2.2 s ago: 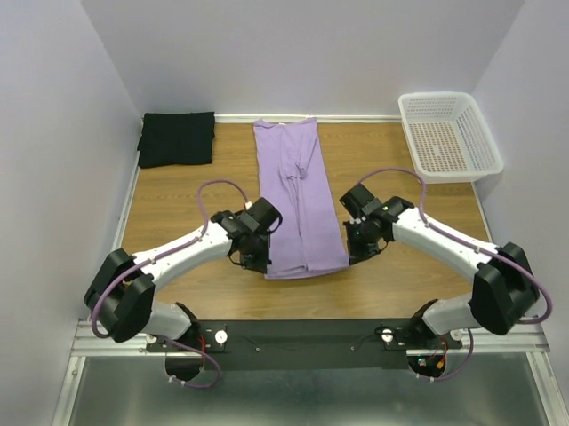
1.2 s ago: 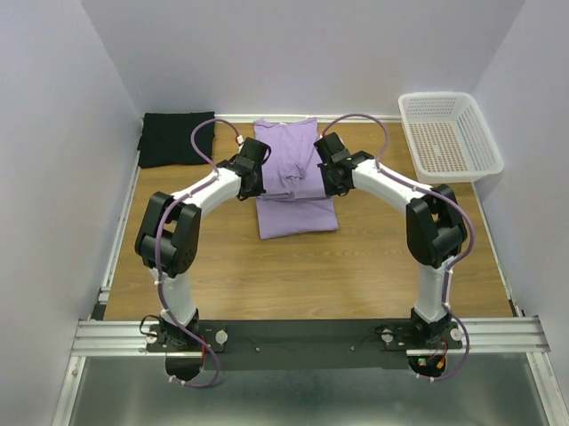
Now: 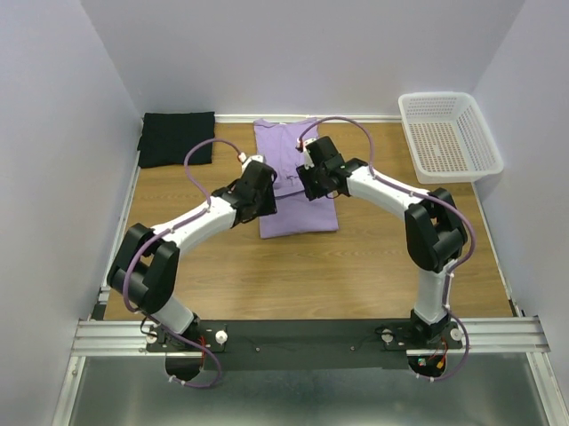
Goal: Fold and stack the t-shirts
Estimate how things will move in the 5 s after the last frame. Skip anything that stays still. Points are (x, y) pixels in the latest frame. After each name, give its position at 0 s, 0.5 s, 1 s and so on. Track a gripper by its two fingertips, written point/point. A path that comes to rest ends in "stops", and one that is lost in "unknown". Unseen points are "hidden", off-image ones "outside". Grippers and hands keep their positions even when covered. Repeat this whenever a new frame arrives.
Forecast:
purple t-shirt: (293, 180) (293, 180) (292, 182) (289, 188) stops
robot's left gripper: (262, 207)/(273, 206) (269, 227)/(273, 226) (267, 230)/(272, 230) (261, 231)/(268, 230) (260, 241)/(264, 240) (250, 235)/(261, 232) (234, 228)/(248, 223) (240, 222)/(254, 217) (259, 193)/(263, 191) (252, 197)/(260, 193) (222, 200)/(246, 195)
robot's right gripper: (307, 195)/(316, 191) (298, 198)/(301, 197) (303, 171)/(307, 170) (301, 200)/(306, 199) (316, 238)/(319, 239) (302, 229)/(305, 229) (271, 251)/(273, 252) (282, 220)/(284, 221) (311, 193)/(313, 194) (318, 196)/(320, 198) (320, 209)/(336, 211)

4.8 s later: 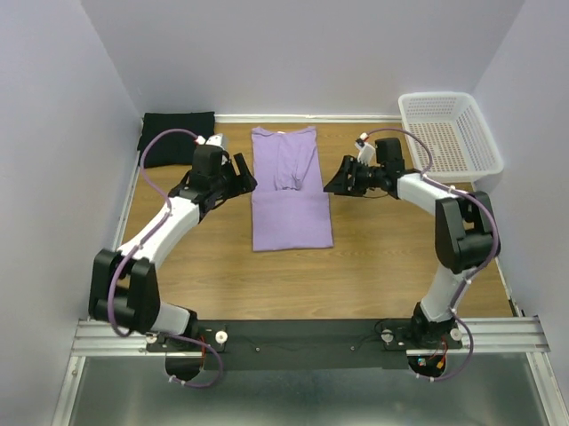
purple t-shirt: (289, 191) (289, 191) (289, 191) (289, 191) (289, 191) (289, 191) (289, 191) (289, 191) (285, 203) (291, 232) (286, 221)
robot's left gripper: (235, 189)/(256, 183) (215, 226)/(239, 220) (221, 235)/(245, 230) (232, 242)/(257, 239) (243, 246)/(263, 243) (247, 249)/(264, 246) (249, 249)/(265, 245) (259, 245)/(268, 242) (261, 250)/(261, 250) (268, 293)/(268, 293) (248, 250)/(248, 250)
robot's right gripper: (324, 190)/(334, 193) (325, 241)/(337, 241) (324, 243)/(335, 243) (325, 244)/(329, 244) (326, 244)/(326, 244) (326, 244)/(326, 244) (326, 244)/(326, 244) (326, 244)/(326, 244) (327, 246)/(327, 246) (351, 284)/(351, 284) (332, 237)/(332, 237)

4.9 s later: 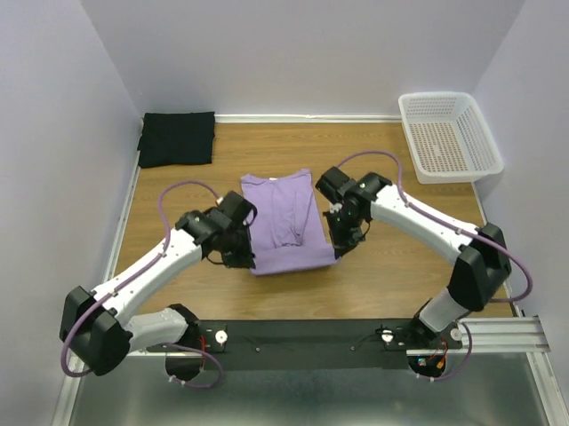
purple t-shirt: (287, 225) (282, 208) (280, 196) (288, 191) (290, 190) (291, 191) (291, 201) (291, 217) (291, 228) (289, 219) (291, 217)
robot's left gripper: (254, 267)/(254, 267) (242, 190)/(242, 190) (245, 188)/(245, 188) (240, 178)/(241, 178) (238, 172)/(252, 169) (267, 210)/(274, 210) (268, 223)/(273, 222) (266, 247)/(273, 246) (273, 217)/(278, 216) (270, 202)/(273, 201) (250, 200)/(252, 199)
robot's right gripper: (338, 254)/(338, 254) (318, 184)/(318, 184) (316, 187)/(316, 187) (323, 182)/(325, 182) (324, 175)/(338, 173) (305, 208)/(315, 208) (311, 221)/(319, 221) (315, 244)/(323, 244) (297, 211)/(303, 210) (307, 196)/(312, 198) (311, 193)/(316, 195)

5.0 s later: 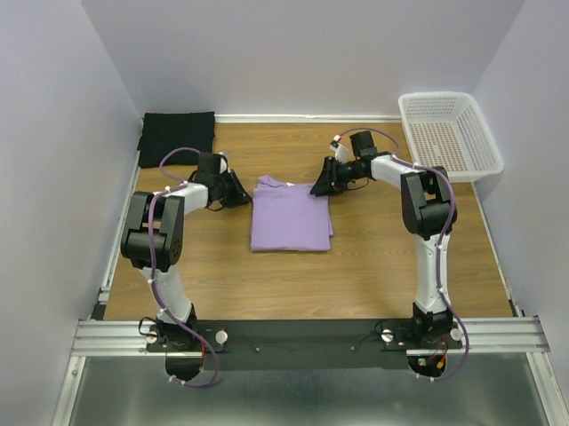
robot's left gripper: (250, 200)/(252, 199) (248, 190)/(252, 189) (266, 195)/(268, 195) (261, 188)/(263, 187) (263, 213)/(264, 213) (266, 235)/(266, 235) (240, 211)/(247, 209) (187, 193)/(204, 186) (175, 193)/(195, 183) stops
robot's right gripper: (311, 193)/(316, 195) (315, 185)/(319, 187) (312, 183)/(316, 185) (319, 190)/(322, 193) (304, 223)/(306, 224) (325, 239)/(325, 239) (302, 219)/(302, 219) (282, 241)/(282, 241) (283, 233)/(283, 233) (287, 247)/(287, 247) (257, 240)/(257, 240)

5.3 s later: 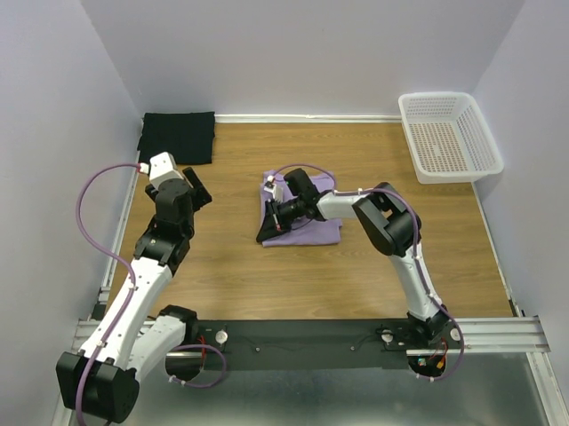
robot's left gripper: (178, 191)/(199, 182) (231, 179)/(246, 174) (268, 177)/(270, 176) (268, 187)/(269, 187) (230, 162)/(248, 155) (189, 196)/(212, 188) (191, 202)/(213, 194) (230, 218)/(248, 208) (258, 228)/(271, 215) (273, 222)/(284, 210) (276, 217)/(276, 217)
robot's right gripper: (257, 241)/(257, 241) (296, 180)/(296, 180) (314, 192)/(314, 192) (316, 193)/(316, 193) (283, 204)/(294, 201) (254, 243)/(270, 231) (267, 238)/(267, 238) (273, 232)/(273, 232) (272, 235)/(272, 235) (270, 233)/(270, 233) (265, 236)/(280, 228)

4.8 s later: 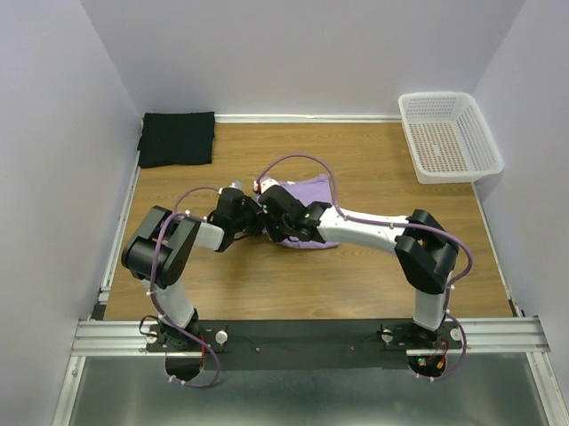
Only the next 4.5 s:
purple t-shirt: (300, 212) (292, 202) (250, 157) (220, 138) (197, 134) (174, 130) (162, 134) (158, 137) (158, 138) (163, 139)
robot's left gripper: (277, 220)/(278, 219) (268, 198)/(268, 198) (228, 143)/(228, 143) (199, 121)/(199, 121) (164, 118)/(164, 118) (143, 116)/(143, 116) (137, 130)/(142, 130) (132, 129)/(156, 126) (167, 128)/(180, 126) (192, 144)/(204, 142)
robot's right gripper: (270, 233)/(270, 233) (284, 225)/(309, 214) (329, 231)/(357, 223) (325, 231)/(353, 223) (320, 230)/(348, 220) (321, 234)/(348, 223) (321, 238)/(348, 226) stops

